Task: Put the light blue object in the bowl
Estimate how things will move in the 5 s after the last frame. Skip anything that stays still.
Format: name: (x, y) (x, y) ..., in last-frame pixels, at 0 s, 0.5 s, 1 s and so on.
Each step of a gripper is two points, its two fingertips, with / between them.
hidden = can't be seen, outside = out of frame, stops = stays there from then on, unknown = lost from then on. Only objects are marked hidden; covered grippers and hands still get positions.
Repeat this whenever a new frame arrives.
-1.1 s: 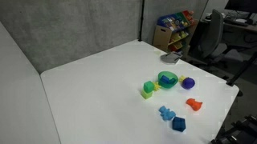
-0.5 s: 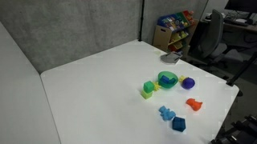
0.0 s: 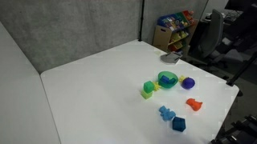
light blue toy figure: (167, 114) (167, 114) (167, 114) (167, 114) (167, 114) (167, 114) (167, 114) (168, 110) (169, 100) (170, 89) (171, 79)
gripper: (241, 51)/(221, 52) (212, 67)/(195, 70) (197, 84)/(182, 89) (188, 96)/(174, 102) (183, 102)/(170, 107) (178, 108)/(165, 112) (175, 112)/(162, 115) (171, 114)/(163, 116) (170, 99)/(165, 99) (175, 82)/(170, 82) (176, 82)/(171, 81)

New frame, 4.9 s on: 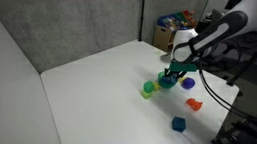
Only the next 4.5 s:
gripper: (176, 81)/(171, 81) (175, 80)/(168, 80) (176, 73)/(163, 72) (173, 73)/(158, 71) (171, 80)/(157, 77) (169, 84)/(156, 80) (175, 82)/(159, 79) (196, 71)/(179, 71) (232, 49)/(213, 53) (255, 26)/(241, 29)

